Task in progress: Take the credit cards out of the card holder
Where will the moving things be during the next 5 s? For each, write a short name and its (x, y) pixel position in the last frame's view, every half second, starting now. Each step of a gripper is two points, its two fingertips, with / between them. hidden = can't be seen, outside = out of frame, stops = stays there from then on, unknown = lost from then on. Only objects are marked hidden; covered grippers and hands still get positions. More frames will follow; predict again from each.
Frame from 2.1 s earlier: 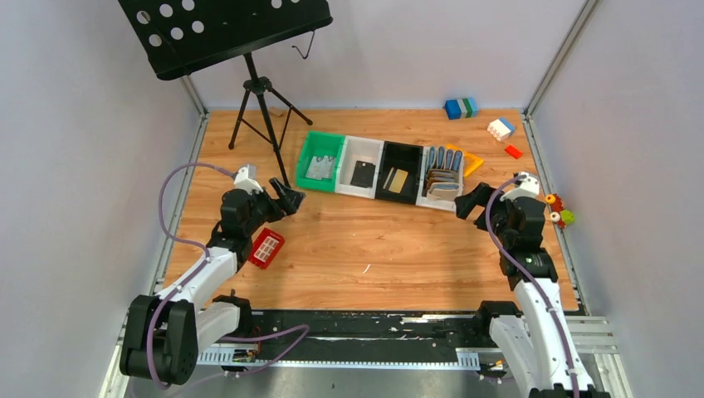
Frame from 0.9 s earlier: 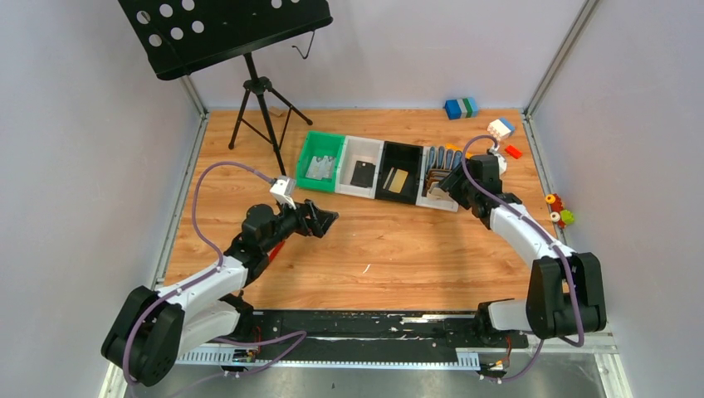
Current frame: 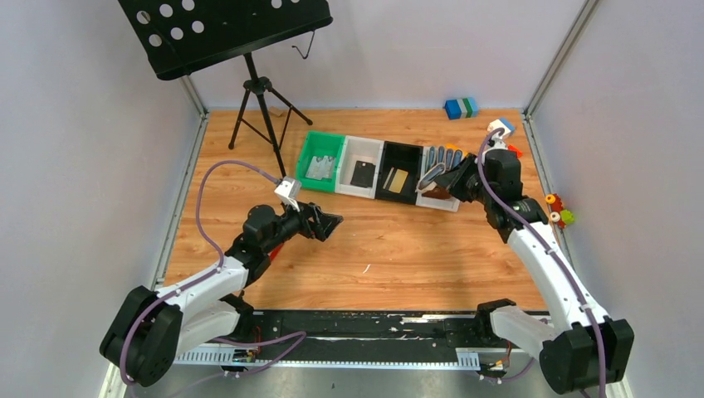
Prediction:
beige card holder: (431, 179) (401, 229) (356, 273) (356, 273) (357, 273) (359, 271) (367, 262) stops
robot's left gripper: (321, 208)/(342, 217) (320, 207)/(342, 216) (320, 209)/(342, 216) (321, 232)/(343, 237) (325, 267)/(336, 268) (343, 268)/(343, 268) (355, 236)/(358, 237) (342, 270)/(343, 271) (353, 262)/(354, 262) (346, 271)/(352, 271) (359, 273)/(360, 273)
robot's right gripper: (437, 179)/(437, 179) (412, 230)/(412, 230) (374, 213)/(393, 217) (382, 248)/(397, 242) (371, 272)/(381, 267) (371, 271)/(379, 268) (380, 261)/(396, 255) (377, 257)/(386, 253) (376, 268)/(385, 265) (376, 263)/(383, 262) (375, 268)/(380, 269)

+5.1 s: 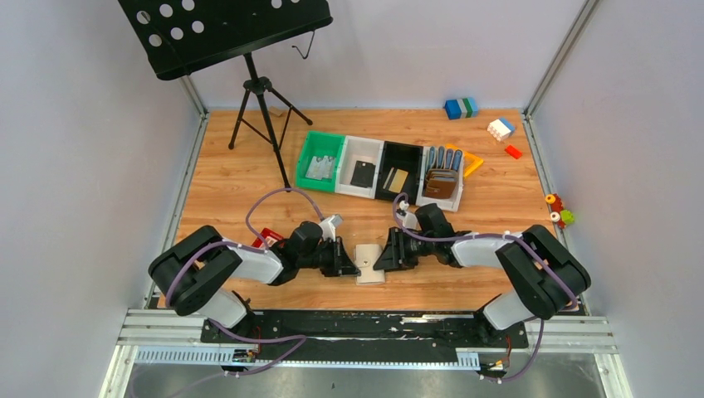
robot's left gripper: (360, 273)/(360, 273) (360, 274)/(360, 274) (363, 278)/(363, 278) (364, 264)/(364, 264) (350, 252)/(358, 254) (356, 253)/(369, 254) (356, 253)/(370, 253) (349, 248)/(349, 248) (358, 248)/(370, 251) (366, 256)/(374, 257) (369, 258)/(369, 258)
robot's right gripper: (374, 268)/(380, 269) (374, 263)/(384, 265) (372, 267)/(376, 268) (376, 255)/(378, 256) (378, 252)/(380, 252) (372, 255)/(374, 255) (372, 255)/(374, 255) (376, 251)/(379, 250) (373, 258)/(375, 258) (376, 263)/(379, 262) (377, 262)/(378, 262)

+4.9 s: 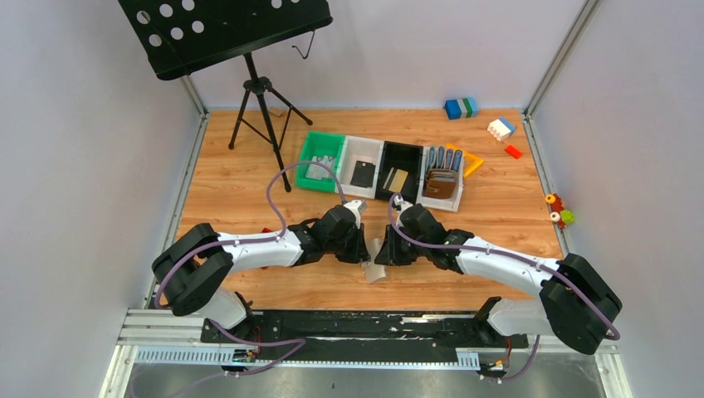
robot's left gripper: (369, 258)/(370, 258) (353, 260)/(353, 260) (345, 257)/(360, 261) (360, 263)/(366, 264) (360, 258)/(360, 258) (340, 251)/(345, 251) (337, 255)/(355, 257) (349, 255)/(355, 255) (352, 260)/(352, 260) (356, 254)/(356, 254) (355, 248)/(355, 248)
robot's right gripper: (376, 262)/(378, 262) (376, 260)/(377, 260) (375, 260)/(376, 259) (374, 260)/(376, 260) (374, 257)/(376, 257) (373, 259)/(375, 259) (374, 263)/(375, 263) (374, 263)/(375, 263) (375, 260)/(393, 259) (367, 263)/(389, 258) (372, 261)/(384, 258)

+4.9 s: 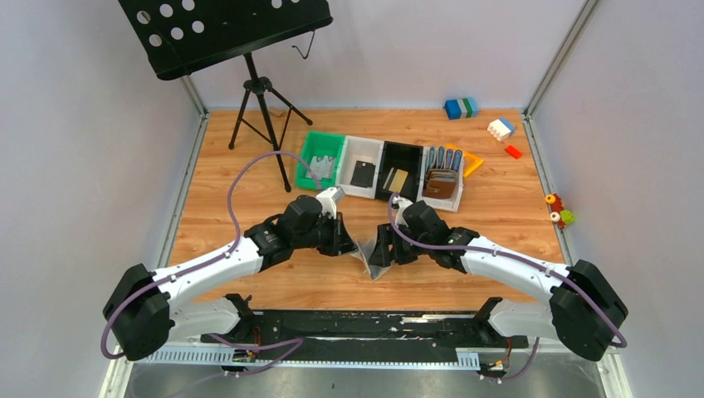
beige card holder: (373, 258) (370, 259) (360, 260) (355, 260) (354, 257) (352, 255) (355, 255) (357, 257) (358, 245) (356, 233) (354, 232)
robot's left gripper: (357, 248)/(357, 248) (336, 252)/(336, 252) (322, 256)/(322, 256) (322, 256)/(322, 256) (329, 259)/(329, 259) (330, 261)/(330, 261) (317, 255)/(337, 259) (328, 261)/(347, 263) (325, 245)/(345, 243) (340, 240)/(351, 236) (346, 238)/(349, 237)
robot's right gripper: (371, 261)/(385, 258) (371, 263)/(383, 260) (371, 263)/(380, 261) (372, 263)/(376, 262) (364, 264)/(369, 263) (363, 255)/(363, 255) (373, 254)/(374, 253) (373, 256)/(374, 256) (377, 237)/(378, 237) (374, 232)/(374, 232) (368, 236)/(368, 236)

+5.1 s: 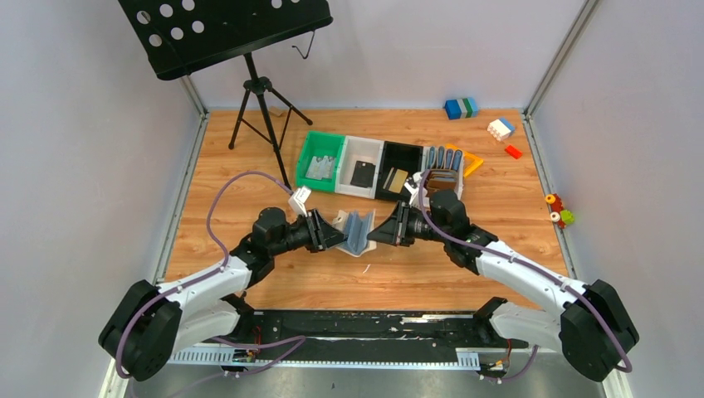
beige card holder: (354, 233) (359, 246) (361, 256) (360, 257) (358, 257) (356, 256) (354, 257) (351, 260) stops
robot's left gripper: (346, 238)/(351, 237) (350, 251)/(350, 251) (353, 259)/(353, 259) (354, 260)/(354, 260) (355, 261)/(355, 261) (352, 262)/(355, 262) (342, 261)/(359, 264) (343, 264)/(360, 267) (345, 268)/(353, 269) (340, 265)/(346, 265) (341, 267)/(344, 267)
robot's right gripper: (368, 237)/(368, 237) (371, 250)/(372, 250) (360, 260)/(372, 261) (357, 261)/(372, 262) (357, 260)/(366, 261) (360, 260)/(363, 260) (363, 260)/(364, 260) (357, 261)/(359, 261) (354, 262)/(362, 262) (361, 260)/(364, 260) (354, 258)/(365, 259)

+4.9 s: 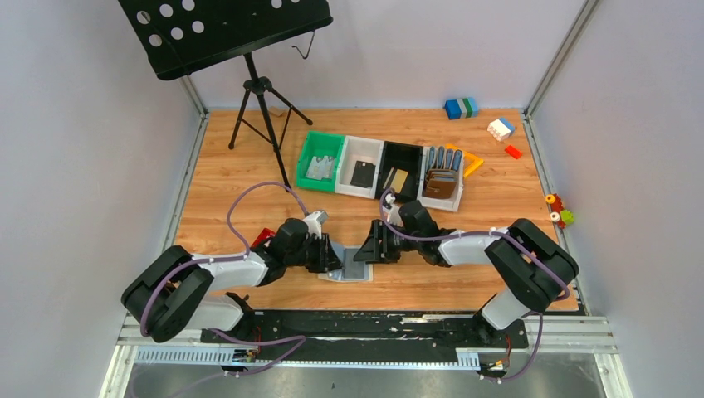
beige card holder: (348, 264) (348, 264) (349, 260) (350, 259) (348, 258) (351, 252) (356, 245) (354, 244) (351, 244) stops
robot's left gripper: (340, 266)/(345, 267) (341, 266)/(343, 266) (346, 264)/(348, 264) (346, 263)/(348, 263) (345, 263)/(347, 263) (312, 255)/(329, 254) (324, 244)/(341, 246) (338, 245)/(341, 245) stops
robot's right gripper: (355, 259)/(365, 260) (362, 256)/(379, 257) (354, 262)/(366, 264) (351, 263)/(365, 266) (358, 265)/(359, 265) (372, 258)/(372, 258) (372, 253)/(372, 253) (370, 252)/(371, 251) (368, 251)/(370, 248) (369, 253)/(371, 248) (372, 255)/(372, 255)

